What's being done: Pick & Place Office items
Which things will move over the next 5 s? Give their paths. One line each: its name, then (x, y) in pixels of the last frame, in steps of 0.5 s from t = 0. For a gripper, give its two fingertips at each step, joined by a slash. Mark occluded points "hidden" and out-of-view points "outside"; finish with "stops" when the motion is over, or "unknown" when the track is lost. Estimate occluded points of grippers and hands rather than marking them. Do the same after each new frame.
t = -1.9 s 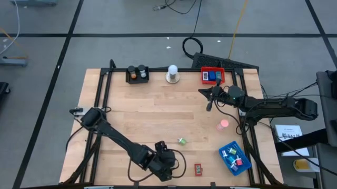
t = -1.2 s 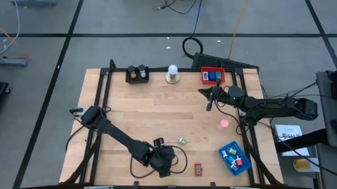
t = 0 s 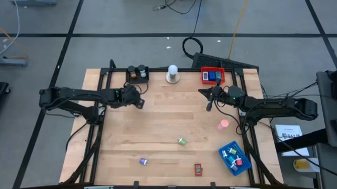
small blue bottle with dark cap: hidden hidden hidden (140, 97) (140, 97) (140, 97) (138, 86) (135, 74) stops
robot's left gripper: (133, 95)/(139, 98) (134, 91)/(140, 94) (133, 92)/(142, 95) (128, 91)/(139, 94) (133, 91)/(141, 95) (134, 93)/(140, 96) (130, 72)/(137, 74) (130, 70)/(136, 72) (132, 71)/(138, 74) (132, 73)/(138, 76) (131, 75)/(138, 79)

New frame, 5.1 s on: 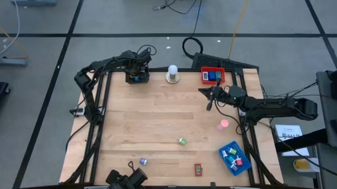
robot's left gripper: (131, 75)/(138, 79) (131, 73)/(138, 78) (131, 68)/(135, 71) (144, 81)/(145, 81) (153, 96)/(153, 97) stops
robot's right gripper: (198, 89)/(198, 89) (198, 89)/(198, 89) (198, 89)/(198, 89) (199, 86)/(199, 86) (198, 87)/(198, 87) (196, 99)/(196, 99) (192, 118)/(193, 117) (186, 129)/(190, 126) (187, 133)/(187, 133) (186, 136)/(187, 135) (181, 140)/(184, 137)

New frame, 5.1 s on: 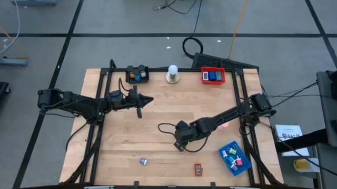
robot's right gripper: (180, 141)/(184, 137) (183, 142)/(186, 138) (193, 137)/(197, 133) (194, 134)/(199, 128) (194, 134)/(199, 130) (195, 135)/(198, 132) (214, 163)/(217, 160) (235, 163)/(239, 160) (232, 164)/(236, 160) (233, 167)/(238, 163) (232, 162)/(233, 161)

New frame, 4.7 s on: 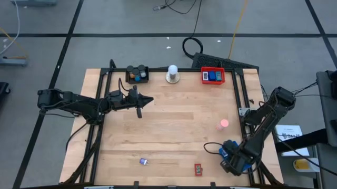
small red box: (198, 170) (198, 170) (198, 170) (198, 170) (198, 170) (198, 170) (195, 167) hidden (177, 144) hidden hidden
robot's right gripper: (233, 163)/(236, 161) (231, 162)/(232, 162) (234, 162)/(235, 161) (211, 148)/(211, 148) (199, 161)/(199, 160) (202, 171)/(196, 165) (200, 168)/(193, 163) (190, 160)/(187, 154) (185, 147)/(185, 144) (181, 136)/(181, 131) (182, 142)/(177, 134)

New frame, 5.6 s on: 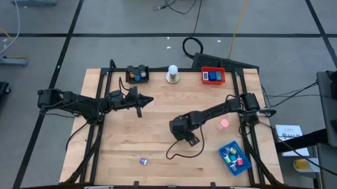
small red box: hidden hidden hidden hidden (206, 70) (209, 71) (211, 72) (212, 71) (214, 71) (217, 73) (219, 75)
robot's left gripper: (154, 98)/(154, 99) (154, 98)/(154, 99) (154, 98)/(154, 99) (154, 99)/(154, 99) (154, 99)/(154, 99) (154, 99)/(154, 99) (154, 99)/(154, 99) (154, 99)/(154, 99) (154, 101)/(154, 102) (154, 101)/(154, 102) (158, 111)/(158, 111)
robot's right gripper: (185, 138)/(181, 133) (183, 128)/(183, 122) (184, 127)/(184, 121) (194, 107)/(195, 102) (210, 77)/(214, 74) (214, 72)/(218, 71) (216, 75)/(221, 75) (216, 74)/(221, 74) (213, 71)/(215, 70) (206, 77)/(206, 76) (205, 88)/(205, 88)

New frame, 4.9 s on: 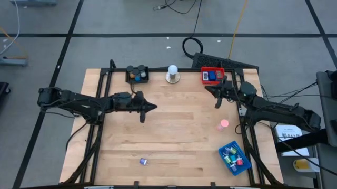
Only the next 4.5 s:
purple thread spool: (144, 162) (144, 162) (144, 162) (144, 162) hidden hidden hidden hidden (191, 141) (192, 141)
robot's left gripper: (157, 106)/(157, 107) (157, 126)/(158, 128) (155, 147)/(155, 149) (145, 158)/(146, 164) (145, 156)/(145, 166) (145, 157)/(145, 166) (163, 139)/(164, 144) (189, 132)/(188, 136) (192, 137)/(191, 142) (188, 133)/(186, 139)
robot's right gripper: (205, 86)/(205, 86) (205, 90)/(205, 90) (204, 91)/(204, 91) (203, 106)/(203, 106) stops

